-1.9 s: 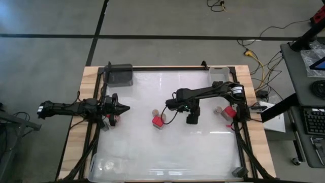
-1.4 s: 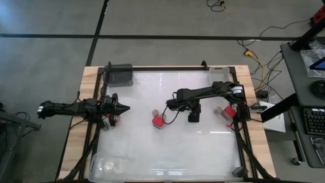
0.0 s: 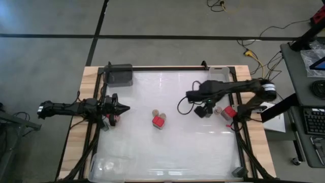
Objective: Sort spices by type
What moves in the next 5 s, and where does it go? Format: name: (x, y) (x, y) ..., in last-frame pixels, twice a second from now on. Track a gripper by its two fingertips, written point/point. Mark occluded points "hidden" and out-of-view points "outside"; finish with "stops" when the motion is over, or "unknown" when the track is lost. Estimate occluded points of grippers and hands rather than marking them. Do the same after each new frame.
black-lidded spice jar: (208, 112) (208, 112) (208, 112) (211, 98) (213, 84) (215, 73) (214, 77) stops
robot's right gripper: (206, 112)/(214, 104) (206, 112)/(215, 110) (207, 110)/(212, 109) (204, 108)/(208, 108) (207, 77)/(212, 77) (215, 70)/(219, 70) (214, 75)/(218, 75) (212, 77)/(216, 76) (211, 75)/(217, 74) (205, 81)/(214, 80) (207, 135)/(216, 129)

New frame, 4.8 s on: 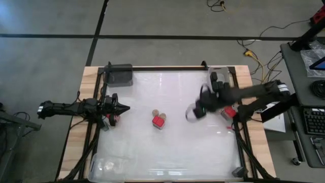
black-lidded spice jar: (240, 172) (240, 172) hidden hidden hidden hidden (240, 172) (240, 172) (238, 170) (229, 154) (223, 135)
robot's right gripper: (200, 112)/(209, 108) (220, 156)/(230, 148) (234, 173)/(242, 162) (237, 179)/(245, 167) (242, 181)/(249, 169) (240, 181)/(247, 169) (239, 182)/(247, 171) (239, 182)/(247, 172) (241, 180)/(247, 172) (228, 160)/(233, 152) (223, 139)/(227, 131)

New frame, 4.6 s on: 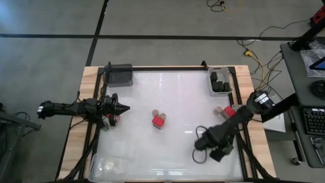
black-lidded spice jar: (227, 148) (222, 132) (220, 131) (219, 131) hidden hidden hidden hidden (207, 102) hidden (221, 74)
robot's right gripper: (227, 154)/(232, 146) (223, 137)/(226, 129) (219, 135)/(224, 125) (210, 133)/(219, 125) (213, 128)/(226, 129) (214, 128)/(226, 129) (216, 129)/(222, 129) (209, 121)/(214, 121) (213, 84)/(217, 83) (223, 67)/(227, 66) (220, 70)/(223, 69)

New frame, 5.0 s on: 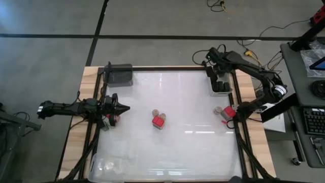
robot's right gripper: (220, 70)/(223, 69) (218, 74)/(222, 73) (219, 75)/(222, 74) (218, 75)/(222, 75) (217, 77)/(221, 76) (216, 77)/(221, 76) (216, 75)/(221, 75) (217, 74)/(221, 75) (224, 78)/(225, 78) (220, 74)/(220, 74) (219, 74)/(219, 74)

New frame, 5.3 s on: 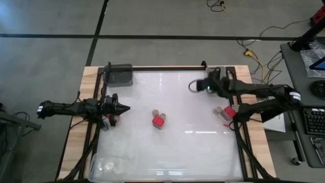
robot's left gripper: (130, 108)/(130, 108) (130, 108)/(130, 108) (129, 105)/(129, 106) (126, 108)/(126, 108) (125, 117)/(125, 117) (111, 115)/(111, 115) (105, 122)/(105, 124) (105, 127)/(104, 132) (103, 123)/(101, 131) (105, 121)/(99, 128) (103, 120)/(97, 127)
robot's right gripper: (206, 79)/(207, 79) (182, 97)/(182, 97) (179, 104)/(179, 104) (179, 110)/(179, 110) (179, 112)/(179, 112) (176, 109)/(176, 109) (172, 109)/(172, 108) (171, 112)/(171, 112) (171, 114)/(171, 114) stops

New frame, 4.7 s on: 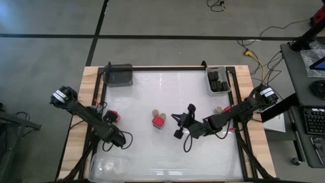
robot's left gripper: (104, 121)/(98, 128) (102, 121)/(97, 127) (102, 122)/(98, 126) (103, 134)/(100, 138) (121, 128)/(121, 133) (133, 115)/(133, 119) (138, 114)/(138, 118) (141, 113)/(141, 118) (142, 112)/(142, 117) (133, 109)/(133, 115) (133, 111)/(133, 114)

